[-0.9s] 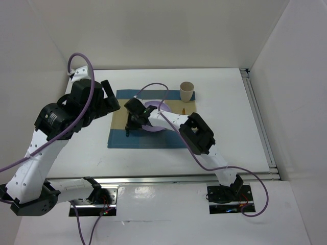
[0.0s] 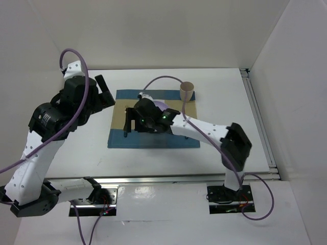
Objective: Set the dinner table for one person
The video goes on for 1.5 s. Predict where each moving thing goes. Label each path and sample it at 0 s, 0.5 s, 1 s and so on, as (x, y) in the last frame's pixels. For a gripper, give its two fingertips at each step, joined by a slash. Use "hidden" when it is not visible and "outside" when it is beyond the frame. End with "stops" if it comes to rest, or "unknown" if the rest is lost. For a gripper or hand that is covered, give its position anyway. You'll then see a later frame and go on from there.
robot's left gripper: (90, 102)/(110, 95) (95, 102)/(115, 96) (97, 104)/(117, 99) (98, 104)/(118, 99)
robot's right gripper: (125, 129)/(141, 128) (191, 141)/(209, 149) (188, 138)/(206, 144) (178, 122)/(195, 124)

